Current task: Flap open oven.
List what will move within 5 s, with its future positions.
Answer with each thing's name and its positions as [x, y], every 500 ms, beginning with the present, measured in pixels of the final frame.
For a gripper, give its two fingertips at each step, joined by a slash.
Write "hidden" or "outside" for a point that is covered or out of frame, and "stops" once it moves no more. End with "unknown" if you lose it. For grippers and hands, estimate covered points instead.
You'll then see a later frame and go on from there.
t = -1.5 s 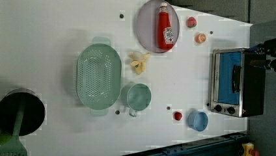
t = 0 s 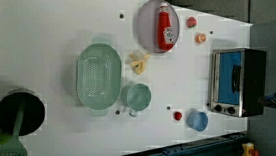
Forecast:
blue oven door: [229, 78] [229, 78] [229, 78] [229, 78] [229, 78] [229, 78] [229, 78] [228, 78] [222, 78] [209, 78] [207, 78]
robot gripper: [258, 101]/[260, 99] [261, 84]/[260, 82] [255, 85]/[253, 84] [249, 83]/[248, 82] [243, 84]/[242, 83] [239, 82]/[238, 81] [235, 81]/[235, 80] [232, 80]/[233, 79] [218, 77]/[220, 78] [193, 77]/[197, 77] [192, 75]/[197, 76]

